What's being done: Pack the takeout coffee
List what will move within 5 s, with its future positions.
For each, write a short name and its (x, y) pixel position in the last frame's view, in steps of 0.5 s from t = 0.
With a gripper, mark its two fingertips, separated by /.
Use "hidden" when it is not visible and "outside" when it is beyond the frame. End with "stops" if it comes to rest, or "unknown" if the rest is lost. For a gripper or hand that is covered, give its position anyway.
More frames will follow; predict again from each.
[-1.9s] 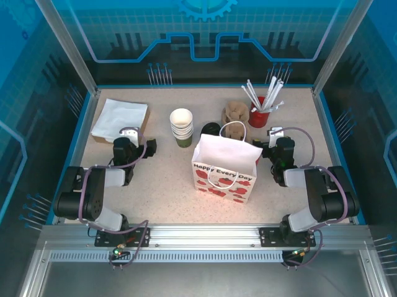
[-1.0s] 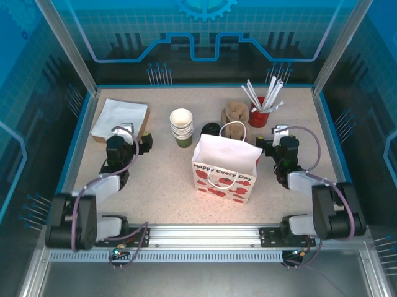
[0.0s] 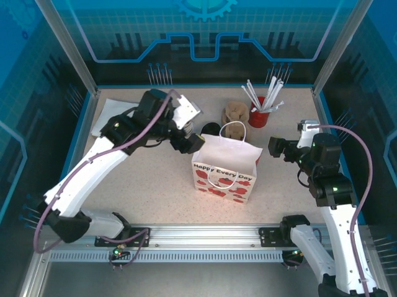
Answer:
white and red paper bag: (226, 167) (226, 167) (226, 168) (228, 167) (226, 162) (198, 152) (182, 129) (184, 90) (170, 63) (166, 77) (162, 88)
robot's left gripper: (189, 122)/(203, 140) (216, 122)/(223, 142) (222, 129)/(226, 145) (222, 140)/(223, 144) (210, 148)/(210, 148) (173, 152)/(173, 152) (155, 127)/(155, 127) (153, 86)/(153, 86) (146, 63)/(146, 63) (148, 74)/(148, 74) (146, 84)/(146, 84)
robot's right gripper: (274, 137)/(299, 138) (274, 140)/(298, 141) (274, 141)/(298, 141) (274, 141)/(299, 141) (275, 141)/(300, 142) (286, 138)/(312, 143) (286, 137)/(312, 143) (286, 137)/(312, 143) (286, 137)/(311, 143) (284, 137)/(309, 144) (283, 138)/(308, 144)

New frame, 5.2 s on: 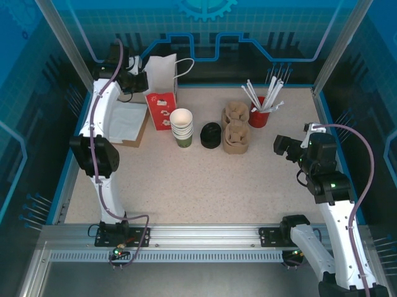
green paper cup: (182, 122) (182, 122) (182, 122) (182, 122) (182, 122) (182, 122) (183, 119) (185, 113) (184, 109) (183, 105) (179, 130)
stack of paper cups: (182, 129) (182, 129) (182, 129) (182, 129) (182, 129) (182, 129) (186, 128) (192, 126) stops
robot's left gripper: (145, 87)/(145, 87) (136, 84)/(150, 81) (123, 87)/(141, 83) (144, 127)/(157, 120) (162, 128)/(169, 123) (166, 121)/(171, 117) (171, 118)/(171, 118) (172, 113)/(172, 113) (172, 109)/(172, 109) (170, 105)/(170, 105) (164, 130)/(164, 130)
robot's right gripper: (281, 138)/(306, 144) (278, 140)/(302, 146) (269, 141)/(293, 145) (257, 144)/(279, 147) (253, 146)/(276, 148) (255, 147)/(278, 148) (254, 147)/(278, 149) (254, 147)/(278, 149) (255, 147)/(278, 149) (254, 147)/(278, 149) (246, 152)/(268, 152)

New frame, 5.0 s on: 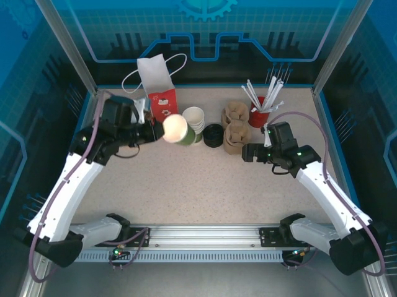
green paper cup: (179, 130) (186, 166) (202, 174) (213, 179) (217, 180) stops
brown pulp cup carriers: (236, 127) (236, 127) (236, 127) (236, 119) stops
robot's left gripper: (163, 129)/(164, 129) (173, 163)/(173, 163) (191, 170)/(191, 170) (204, 173)/(204, 173) (205, 173)/(210, 174) (192, 159)/(210, 160) (161, 150)/(185, 153) (150, 150)/(175, 154) (148, 149)/(173, 154) (150, 149)/(175, 155) (151, 147)/(176, 153)
robot's right gripper: (246, 152)/(269, 152) (235, 159)/(252, 159) (240, 151)/(256, 153) (247, 137)/(264, 140) (250, 138)/(268, 141) (238, 136)/(255, 137) (213, 130)/(229, 130) (215, 130)/(225, 130) (216, 133)/(225, 132) stops

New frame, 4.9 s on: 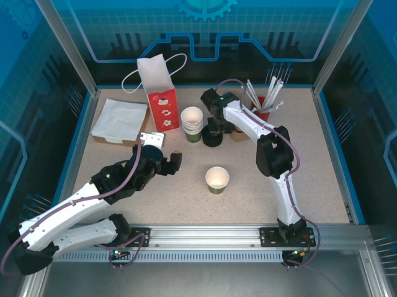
black cup lid: (212, 134) (212, 134) (212, 134) (216, 127) (223, 123) (228, 132) (225, 137) (223, 138) (221, 139) (221, 138) (222, 135)
robot's left gripper: (151, 147)/(176, 153) (152, 146)/(177, 152) (153, 145)/(178, 151) (153, 146)/(177, 147) (173, 143)/(191, 139) (201, 134)/(215, 130) (213, 136)/(224, 133) (216, 137)/(221, 137) (214, 138)/(218, 138) (213, 138)/(216, 138) (215, 134)/(218, 134)
robot's right gripper: (217, 133)/(224, 133) (219, 133)/(223, 133) (220, 133)/(222, 133) (223, 125)/(225, 125) (231, 120)/(234, 120) (236, 127)/(238, 127) (232, 132)/(234, 131) (228, 134)/(230, 133) (227, 135)/(231, 133) (230, 134)/(239, 132) (227, 138)/(230, 137)

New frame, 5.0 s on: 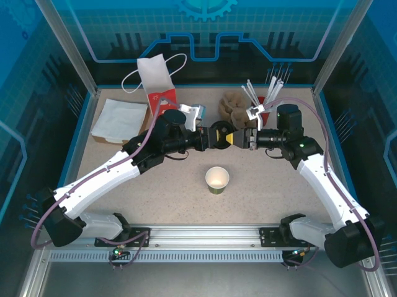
black cup lid: (222, 135) (226, 133) (230, 130) (229, 129) (226, 129) (222, 129) (217, 127) (211, 125) (201, 125) (203, 131) (209, 137)
robot's left gripper: (215, 134)/(218, 134) (215, 134)/(220, 135) (190, 134)/(206, 130) (195, 137)/(198, 118) (213, 135)/(213, 118) (218, 129)/(217, 118) (218, 128)/(217, 122) (215, 125)/(215, 123) (204, 126)/(205, 125) (207, 137)/(208, 138) (210, 145)/(211, 146)
robot's right gripper: (227, 138)/(230, 137) (229, 138)/(230, 138) (238, 135)/(239, 135) (237, 128)/(239, 128) (234, 128)/(235, 127) (231, 130)/(233, 129) (232, 131)/(233, 130) (228, 142)/(239, 136) (229, 153)/(246, 137) (224, 167)/(230, 140) (219, 160)/(223, 130)

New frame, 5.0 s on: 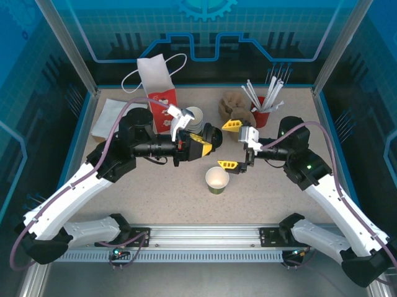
black cup lid: (209, 137) (210, 138) (211, 139) (212, 141) (213, 143) (213, 144) (214, 146) (217, 153) (220, 161) (218, 170) (218, 175)
robot's left gripper: (210, 145)/(211, 146) (212, 146)/(213, 148) (213, 148)/(213, 149) (214, 148)/(214, 149) (214, 149)/(214, 150) (214, 150)/(214, 151) (214, 149)/(214, 150) (208, 143)/(213, 153) (169, 138)/(185, 147) (143, 159)/(165, 159) (127, 163)/(150, 160)
robot's right gripper: (219, 160)/(223, 130) (214, 158)/(216, 129) (213, 159)/(215, 129) (213, 155)/(214, 130) (214, 155)/(215, 132) (214, 157)/(215, 133) (212, 157)/(214, 133) (215, 158)/(217, 137) (219, 166)/(223, 149) (221, 177)/(222, 160) (221, 182)/(221, 165)

